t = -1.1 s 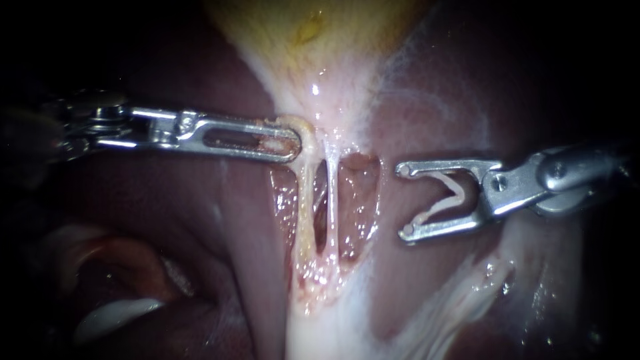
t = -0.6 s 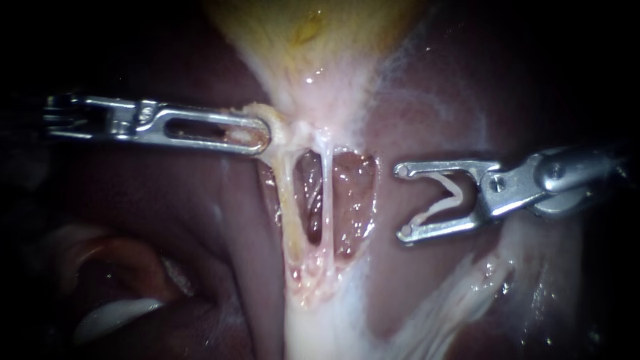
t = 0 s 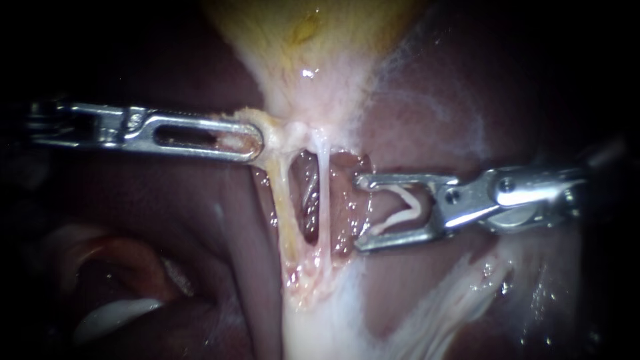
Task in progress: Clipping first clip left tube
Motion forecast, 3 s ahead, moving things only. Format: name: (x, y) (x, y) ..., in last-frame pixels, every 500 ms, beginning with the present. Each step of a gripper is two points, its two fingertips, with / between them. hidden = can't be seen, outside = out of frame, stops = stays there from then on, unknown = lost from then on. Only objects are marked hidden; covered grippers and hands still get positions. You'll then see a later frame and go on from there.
white surgical clip: (391, 211) (344, 234) (307, 251) (278, 260) (269, 267) (271, 271) (276, 271)
right gripper: (356, 181)/(357, 245) (316, 208)/(310, 267) (284, 225)/(273, 283) (247, 238)/(242, 292) (234, 255)/(232, 292) (234, 269)/(235, 282) (239, 270)/(240, 283)

